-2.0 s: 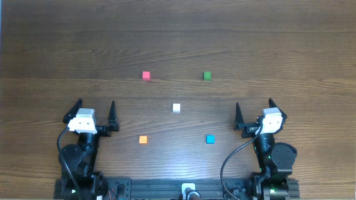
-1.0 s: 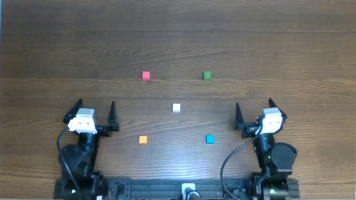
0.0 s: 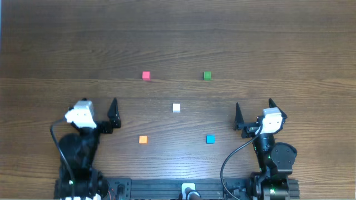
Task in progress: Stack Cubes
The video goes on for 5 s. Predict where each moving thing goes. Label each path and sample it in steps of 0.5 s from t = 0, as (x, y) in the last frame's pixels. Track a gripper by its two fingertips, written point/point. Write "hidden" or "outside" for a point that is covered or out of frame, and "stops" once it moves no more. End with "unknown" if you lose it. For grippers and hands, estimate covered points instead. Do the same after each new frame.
left gripper: (85, 98)/(115, 98) (100, 58)/(130, 57) (113, 64)/(139, 63) (125, 69)/(149, 70) (136, 74)/(156, 75) (142, 76)/(153, 77) (154, 76)/(162, 77) (173, 97)/(182, 98) (177, 103)/(186, 104) stops

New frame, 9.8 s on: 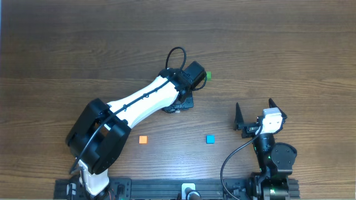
left gripper: (173, 104)/(182, 104) (173, 104)/(182, 104) (166, 103)/(189, 104) (144, 119)/(168, 120) (135, 131)/(159, 133) (134, 139)/(154, 140) (138, 139)/(149, 140) (139, 139)/(148, 140) (142, 135)/(151, 136) (159, 113)/(168, 113) (171, 100)/(180, 101)

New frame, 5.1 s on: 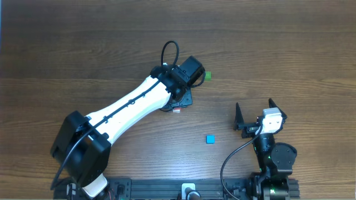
left gripper: (172, 101)/(181, 101) (173, 101)/(182, 102) (173, 102)/(182, 102) (173, 102)/(182, 102) (173, 102)/(182, 103) (172, 102)/(184, 103) (168, 102)/(190, 102) (149, 78)/(178, 79) (50, 33)/(91, 28) (69, 83)/(102, 81) (74, 89)/(106, 88)

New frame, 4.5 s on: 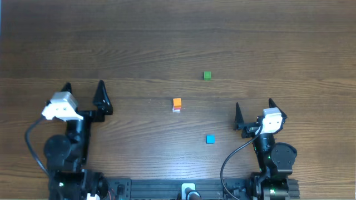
left gripper: (68, 83)/(102, 81) (73, 88)/(106, 88) (78, 94)/(111, 95) (82, 98)/(114, 101) stops
right gripper: (238, 102)/(270, 98) (238, 102)/(270, 98) (238, 102)/(270, 98) (237, 102)/(270, 98) (236, 102)/(268, 97) (233, 101)/(265, 94) (232, 69)/(263, 68) (193, 72)/(217, 72) (194, 74)/(217, 74) (200, 76)/(215, 76) (202, 76)/(211, 76)

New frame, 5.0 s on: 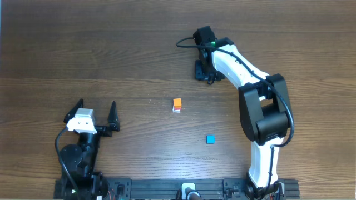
right gripper: (202, 76)/(211, 76) (199, 78)/(209, 78) (196, 81)/(206, 81) (179, 94)/(188, 94) (171, 100)/(181, 100) (171, 101)/(180, 101) (171, 100)/(180, 100) (171, 100)/(180, 100) (172, 100)/(181, 100) (165, 101)/(184, 101) (162, 107)/(187, 106)

